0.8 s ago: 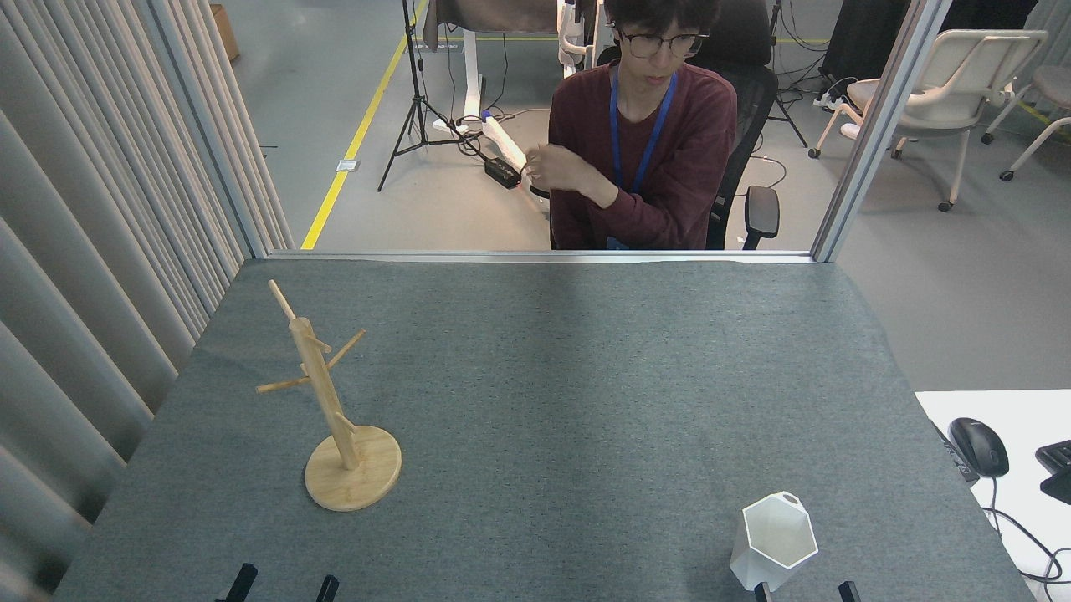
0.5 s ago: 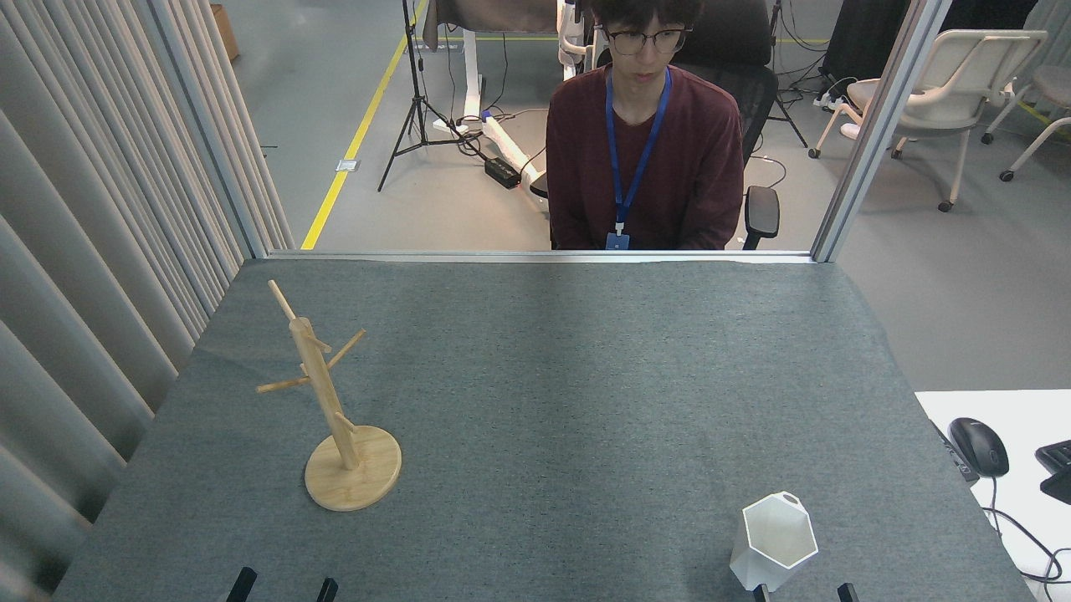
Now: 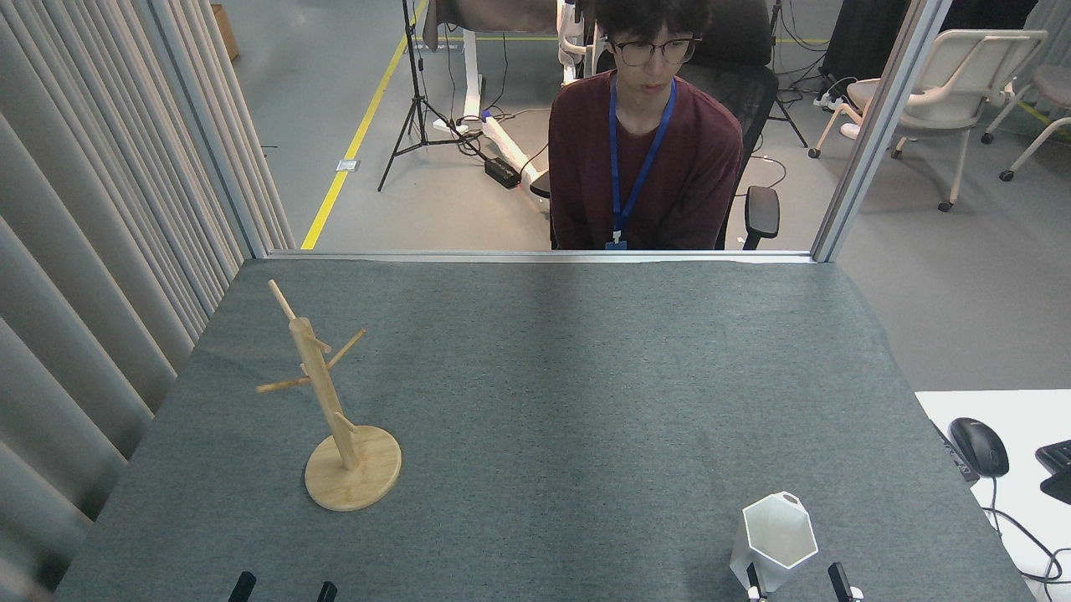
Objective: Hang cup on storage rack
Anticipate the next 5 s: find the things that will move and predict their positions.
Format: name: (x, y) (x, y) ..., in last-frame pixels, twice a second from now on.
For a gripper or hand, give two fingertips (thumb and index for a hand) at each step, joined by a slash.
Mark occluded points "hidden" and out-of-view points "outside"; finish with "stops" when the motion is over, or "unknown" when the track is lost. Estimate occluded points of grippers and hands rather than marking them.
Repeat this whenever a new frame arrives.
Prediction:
white hexagonal cup: (773, 542) (773, 542) (769, 506) (753, 468) (625, 467) (550, 486) (517, 505) (499, 519) (488, 531) stops
robot's left gripper: (255, 571)/(329, 578) (255, 577)/(329, 584) (256, 576)/(330, 584) (372, 545)/(441, 571) (477, 537)/(541, 584) (480, 529)/(545, 577) (479, 528)/(544, 575) (482, 517)/(547, 564) (484, 513)/(548, 559) (511, 514)/(536, 532) (512, 510)/(538, 528)
robot's right gripper: (827, 562)/(752, 565) (811, 540)/(738, 544) (777, 528)/(731, 533) (772, 463)/(725, 467) (634, 459)/(584, 476) (569, 481)/(518, 505) (535, 501)/(484, 529) (524, 517)/(471, 547) (508, 527)/(456, 559) (525, 530)/(446, 579) (522, 510)/(439, 562)

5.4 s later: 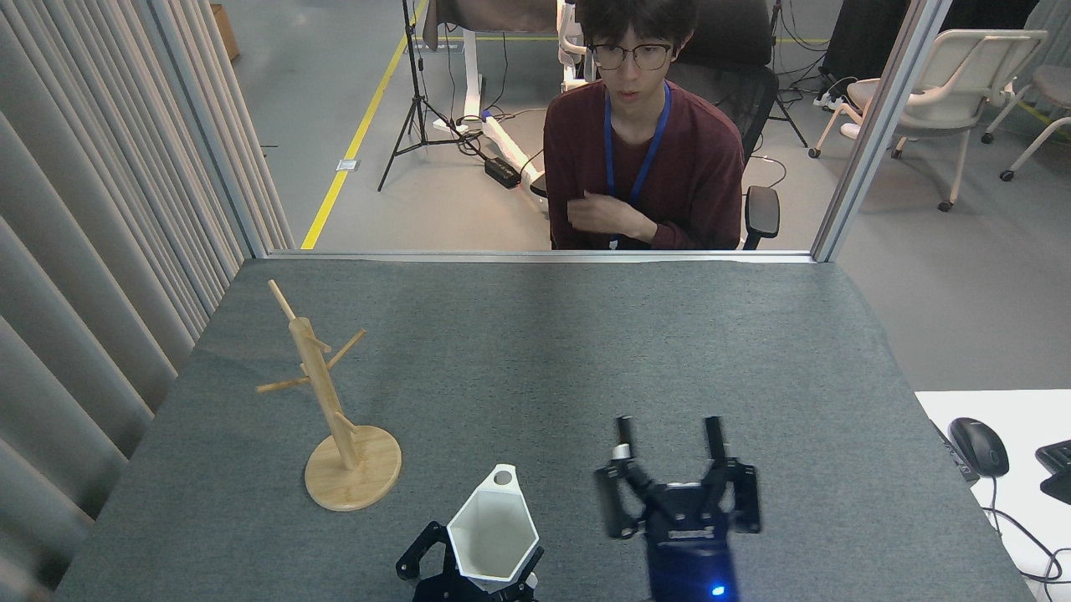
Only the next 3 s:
white hexagonal cup: (494, 528) (396, 513) (285, 487) (245, 453) (255, 431) (289, 422) (293, 417)
human hand: (584, 192)/(567, 202) (602, 85)/(593, 75) (601, 60)/(592, 48) (597, 61)/(584, 47) stops
robot's left gripper: (509, 509)/(535, 528) (447, 497)/(473, 511) (271, 474)/(301, 482) (216, 438)/(247, 445) (224, 414)/(254, 423) (248, 406)/(313, 433) (250, 432)/(316, 457)
robot's right gripper: (718, 415)/(637, 414) (813, 554)/(734, 554) (818, 563)/(740, 562) stops

